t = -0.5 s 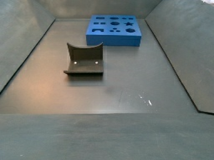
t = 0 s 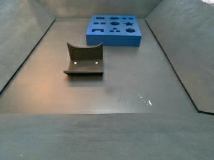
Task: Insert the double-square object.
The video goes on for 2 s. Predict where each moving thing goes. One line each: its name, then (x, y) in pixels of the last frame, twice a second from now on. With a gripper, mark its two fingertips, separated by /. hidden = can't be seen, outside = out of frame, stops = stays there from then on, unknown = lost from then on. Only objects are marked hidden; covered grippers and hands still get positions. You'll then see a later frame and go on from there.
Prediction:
purple double-square peg: (108, 0) (104, 1) (102, 8) (100, 12) (99, 16)
robot gripper: outside outside (93, 9)/(108, 9) (92, 10)/(107, 10) (92, 15)/(106, 15)

